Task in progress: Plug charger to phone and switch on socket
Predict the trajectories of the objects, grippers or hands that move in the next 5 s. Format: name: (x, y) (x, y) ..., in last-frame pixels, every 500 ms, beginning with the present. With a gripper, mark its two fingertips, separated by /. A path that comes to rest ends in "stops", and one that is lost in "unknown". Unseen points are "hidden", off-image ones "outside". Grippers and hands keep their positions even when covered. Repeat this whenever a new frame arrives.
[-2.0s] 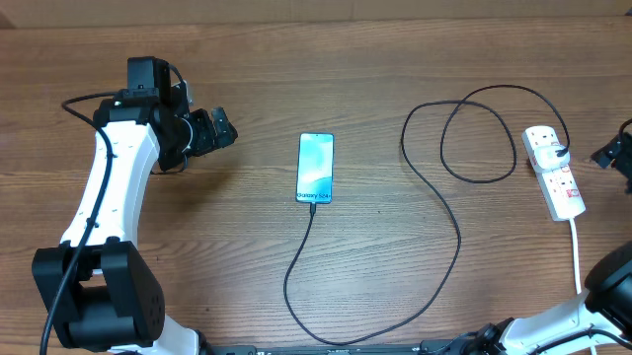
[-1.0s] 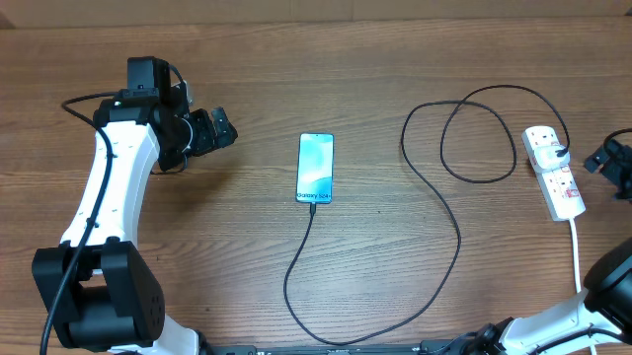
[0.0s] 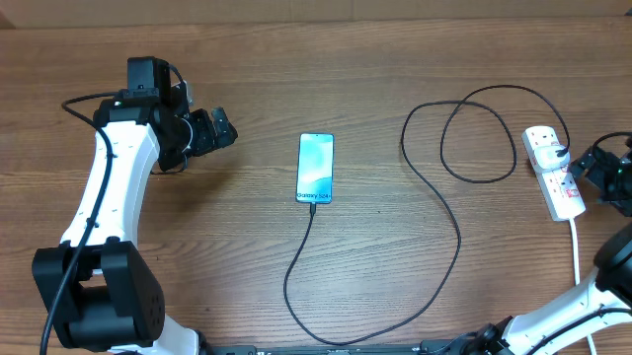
robot's right gripper: (572, 168)/(608, 196) (567, 167)/(602, 196) (574, 163)/(607, 194) (569, 167)/(602, 199) (567, 168)/(597, 201) (564, 172)/(594, 205) (560, 175)/(589, 209) (582, 156)/(616, 192) (559, 146)/(595, 179) stops

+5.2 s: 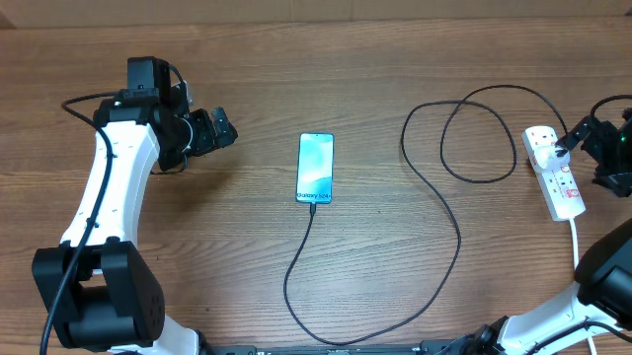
robot's left gripper: (190, 153)/(232, 136) (181, 139)/(226, 122) (171, 127)/(226, 117) (193, 210)/(241, 199) (180, 168)/(232, 174) (178, 192)/(230, 202) (181, 208)/(230, 208) stops

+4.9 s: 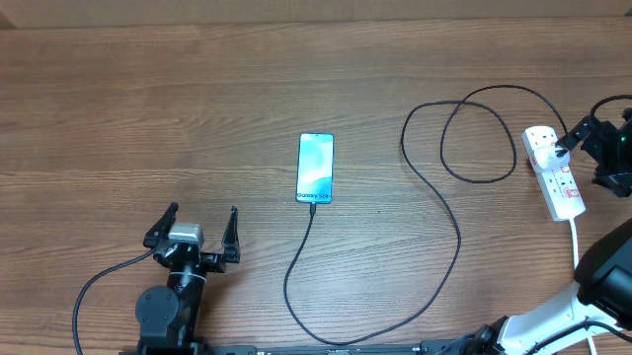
robot's right gripper: (559, 145)/(595, 178) (559, 145)/(595, 178) (559, 145)/(595, 178) (593, 122)/outside (549, 104)/(599, 130) (467, 107)/(521, 114) (427, 146)/(470, 147) (407, 202)/(447, 188) (423, 218)/(465, 217) (430, 213)/(474, 212) (441, 203)/(488, 197)

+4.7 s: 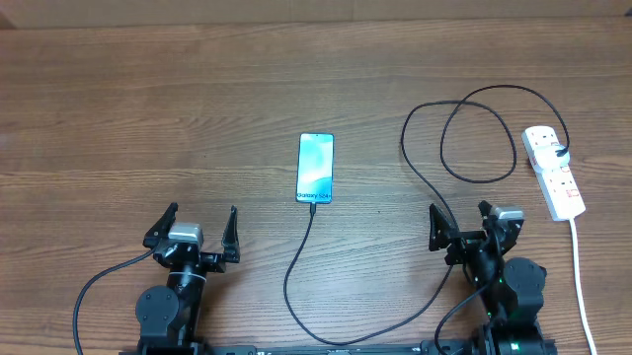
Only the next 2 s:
robot's right gripper: (435, 207)/(480, 203) (442, 203)/(490, 196) stops

